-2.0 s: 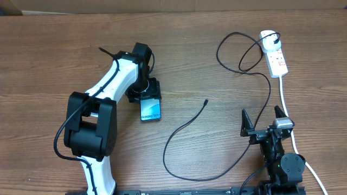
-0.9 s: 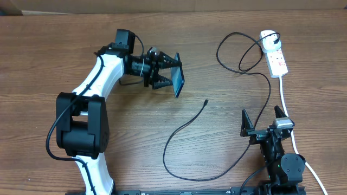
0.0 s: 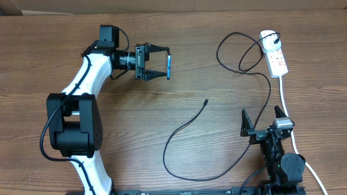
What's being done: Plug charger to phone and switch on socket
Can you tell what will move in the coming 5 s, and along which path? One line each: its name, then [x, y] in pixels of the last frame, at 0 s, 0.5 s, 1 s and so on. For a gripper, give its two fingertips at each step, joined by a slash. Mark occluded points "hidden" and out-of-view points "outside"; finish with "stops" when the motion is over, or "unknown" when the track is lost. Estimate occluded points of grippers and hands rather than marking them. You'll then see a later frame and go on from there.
blue-screen Galaxy phone: [169, 64] [170, 65] [170, 65] [170, 65] [169, 65] [169, 64] [169, 64] [175, 67] [184, 72] stops
robot's left gripper: [168, 71]/[169, 53] [167, 71]/[169, 53] [167, 71]/[168, 54] [167, 71]/[169, 53] [168, 71]/[169, 53] [168, 71]/[169, 53] [168, 71]/[169, 53] [169, 72]/[171, 54] [183, 80]/[186, 62] stops
robot's right gripper: [245, 111]/[274, 107] [245, 111]/[274, 107] [245, 111]/[274, 107] [245, 111]/[274, 107] [243, 111]/[273, 106] [232, 134]/[252, 108] [234, 94]/[255, 82] [194, 91]/[216, 87] [176, 76]/[204, 78] [181, 74]/[201, 76] [184, 77]/[196, 78]

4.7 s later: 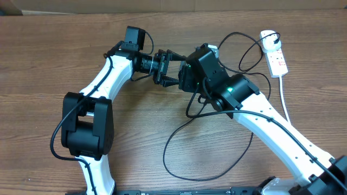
blue-screen Galaxy phone: [184, 72] [184, 72] [184, 72] [184, 72] [183, 72] [183, 72] [183, 72] [183, 72] [184, 71] [191, 66] [200, 57]
robot's left gripper: [184, 80]/[189, 62] [184, 80]/[188, 62] [184, 79]/[188, 62] [184, 79]/[188, 62] [184, 79]/[188, 62] [184, 79]/[188, 62] [184, 79]/[188, 62] [184, 79]/[188, 62] [183, 83]/[190, 58] [179, 74]/[186, 51] [150, 71]/[168, 59]
robot's right gripper: [182, 75]/[200, 77] [185, 77]/[196, 78] [186, 77]/[194, 77] [187, 77]/[194, 77] [187, 78]/[192, 78] [187, 76]/[192, 77] [187, 75]/[191, 75] [189, 75]/[190, 75] [190, 75]/[190, 75] [204, 73]/[204, 73] [207, 60]/[207, 60]

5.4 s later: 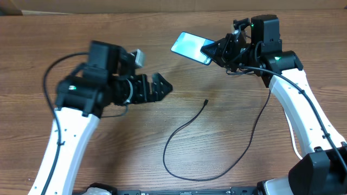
blue-screen Galaxy phone: [194, 48] [191, 47] [184, 48] [181, 50] [181, 52] [180, 50] [182, 49] [154, 64] [144, 79] [144, 91] [149, 94]
robot's left gripper: [145, 93]/[169, 88] [156, 64]/[174, 47] [173, 62]/[175, 40] [178, 58]/[179, 41] [179, 56]/[179, 44] [179, 53]/[179, 50] [178, 50]/[178, 50] [147, 61]/[147, 61] [130, 81]/[130, 81] [142, 86]/[142, 86] [147, 90]/[147, 90]
robot's right gripper: [203, 51]/[203, 51] [201, 50]/[201, 50] [194, 50]/[194, 50] [190, 53]/[190, 53] [188, 54]/[188, 54] [188, 53]/[188, 53] [184, 44]/[189, 65] [193, 61]/[209, 82] [214, 93]/[231, 104] [208, 100]/[219, 108] [205, 106]/[213, 111]

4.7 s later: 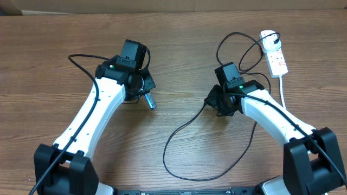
blue-screen Galaxy phone: [146, 93] [150, 94] [151, 95] [151, 95] [156, 90] [153, 63] [154, 55] [156, 59] [159, 64] stops
black charger cable plug: [205, 102] [205, 102] [205, 103] [204, 103] [196, 102] [190, 98] stops
robot's left gripper: [144, 88]/[144, 88] [148, 90]/[148, 90] [149, 91]/[149, 91] [149, 91]/[149, 91] [156, 87]/[156, 87] [155, 64]/[155, 64] [156, 55]/[156, 55] [156, 58]/[156, 58] [161, 65]/[161, 65] stops
robot's right gripper: [208, 101]/[218, 107] [204, 106]/[210, 110] [204, 107]/[208, 110] [205, 107]/[205, 107] [196, 106]/[196, 106] [191, 97]/[191, 97] [186, 103]/[186, 103] [193, 92]/[206, 100] [188, 87]/[200, 94] [186, 92]/[195, 97] [188, 95]/[193, 98]

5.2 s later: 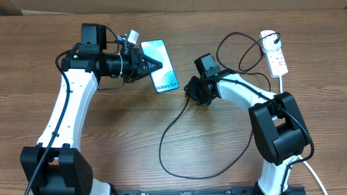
blue-screen Galaxy phone: [159, 66] [159, 66] [159, 66] [159, 66] [159, 66] [159, 66] [158, 62] [157, 56] [160, 54] [165, 58] [165, 58]
black charger cable plug: [190, 95] [189, 96] [188, 96] [187, 96] [191, 96] [200, 96] [200, 99] [183, 100] [172, 101] [170, 100] [169, 97]
robot's left gripper: [160, 66]/[160, 66] [160, 66]/[160, 66] [160, 66]/[160, 66] [160, 66]/[160, 66] [160, 66]/[160, 66] [160, 66]/[160, 66] [156, 59]/[157, 59] [155, 51]/[155, 51] [156, 54]/[156, 54] [165, 58]/[165, 58] [165, 58]/[165, 58]
robot's right gripper: [188, 95]/[192, 97] [188, 98]/[192, 100] [187, 99]/[191, 101] [188, 100]/[188, 100] [193, 100]/[193, 100] [200, 101]/[200, 101] [203, 111]/[203, 111] [177, 113]/[177, 113] [172, 114]/[172, 114] [171, 112]/[171, 112] [170, 110]/[170, 110]

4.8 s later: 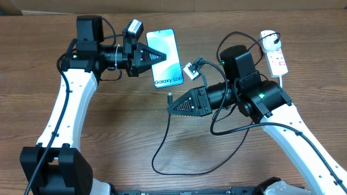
black charger cable plug: [170, 99] [168, 95] stops
robot's right gripper: [170, 111]/[170, 111] [168, 107]/[168, 107] [169, 105]/[169, 105] [169, 106]/[169, 106] [168, 104]/[168, 104] [169, 105]/[169, 105] [170, 105]/[170, 105] [172, 102]/[172, 102] [172, 103]/[172, 103] [170, 106]/[170, 106] [170, 106]/[170, 106]

